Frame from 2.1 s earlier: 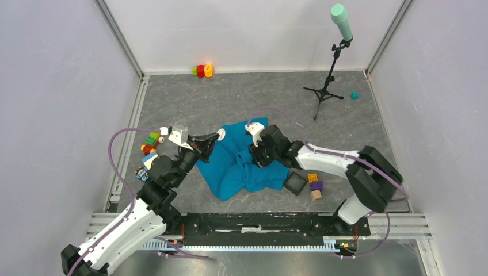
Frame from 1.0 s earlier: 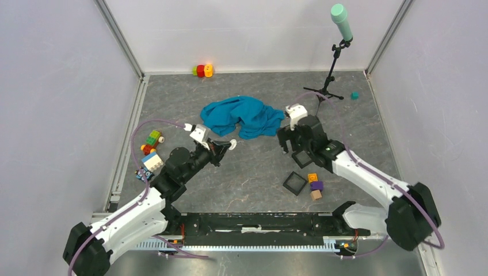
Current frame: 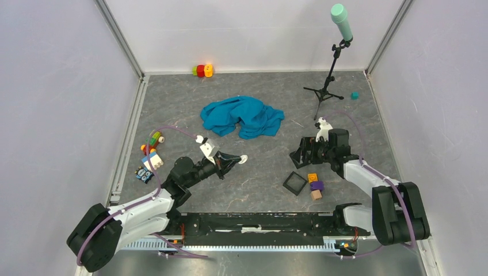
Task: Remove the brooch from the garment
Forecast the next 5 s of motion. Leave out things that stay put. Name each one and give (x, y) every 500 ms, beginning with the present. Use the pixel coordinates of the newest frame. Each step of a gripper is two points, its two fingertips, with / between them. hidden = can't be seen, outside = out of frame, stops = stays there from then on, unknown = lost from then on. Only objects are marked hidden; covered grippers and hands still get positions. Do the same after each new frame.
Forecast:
small round brooch: (243, 159) (243, 159) (243, 159) (243, 159) (243, 159) (243, 160) (245, 161) (248, 163) (251, 164) (254, 166) (256, 168)
black square box: (300, 157) (298, 159) (297, 159) (297, 159) (297, 159) (287, 158) (275, 160) (266, 167) (260, 171) stops
robot's left gripper: (241, 157)/(241, 157) (241, 157)/(241, 157) (241, 158)/(241, 158) (241, 158)/(241, 158) (241, 158)/(241, 158) (241, 158)/(241, 158) (245, 165)/(245, 165) (245, 165)/(245, 165) (249, 167)/(249, 167) (251, 171)/(251, 171) (254, 172)/(254, 172)
robot's right gripper: (293, 156)/(308, 155) (287, 157)/(305, 152) (288, 157)/(306, 152) (288, 159)/(304, 154) (288, 160)/(305, 154) (287, 159)/(302, 155) (266, 160)/(276, 157) (261, 166)/(269, 164) (259, 165)/(266, 163) stops

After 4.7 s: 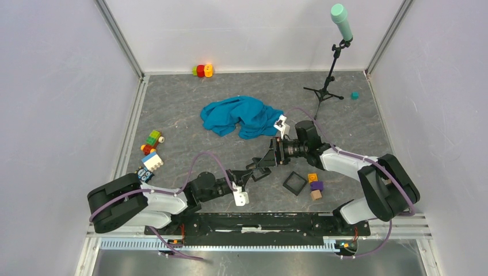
small round brooch: (255, 168) (257, 167) (256, 166) (255, 165) (258, 164) (274, 157) (297, 145) (312, 143) stops
black square box: (258, 171) (258, 171) (258, 172) (257, 172) (261, 169) (276, 159) (298, 147) (313, 145) stops
robot's left gripper: (254, 171)/(254, 171) (254, 171)/(254, 171) (257, 169)/(257, 169) (257, 169)/(258, 173) (256, 166)/(258, 176) (249, 159)/(255, 174) (240, 151)/(253, 169) (234, 148)/(250, 164) (216, 137)/(235, 142) (212, 127)/(225, 123) (217, 133)/(228, 127)
robot's right gripper: (259, 165)/(265, 163) (259, 166)/(265, 164) (258, 166)/(264, 165) (258, 165)/(263, 164) (260, 162)/(266, 162) (276, 152)/(284, 153) (295, 141)/(307, 142) (306, 144)/(324, 145) (300, 129)/(319, 127) (258, 121)/(271, 114) (246, 121)/(250, 118)

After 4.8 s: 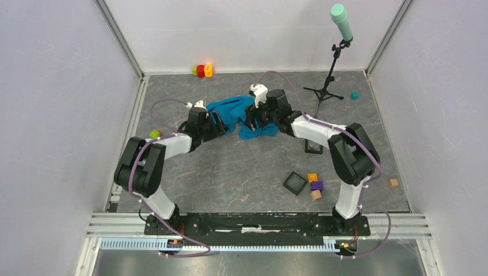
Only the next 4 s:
teal garment: (242, 116) (242, 116) (241, 98) (228, 97) (236, 137) stops
robot's left gripper: (216, 133)/(228, 128) (218, 126)/(218, 126) (188, 86)/(188, 86) (156, 68)/(156, 68) (176, 111)/(194, 104) (171, 135)/(191, 129) (166, 138)/(186, 134) (169, 137)/(188, 134) (173, 129)/(193, 128)
robot's right gripper: (245, 123)/(256, 116) (252, 112)/(252, 112) (275, 64)/(275, 64) (270, 56)/(270, 56) (275, 107)/(292, 102) (314, 130)/(337, 128) (331, 141)/(353, 141) (327, 138)/(349, 137) (325, 135)/(347, 134)

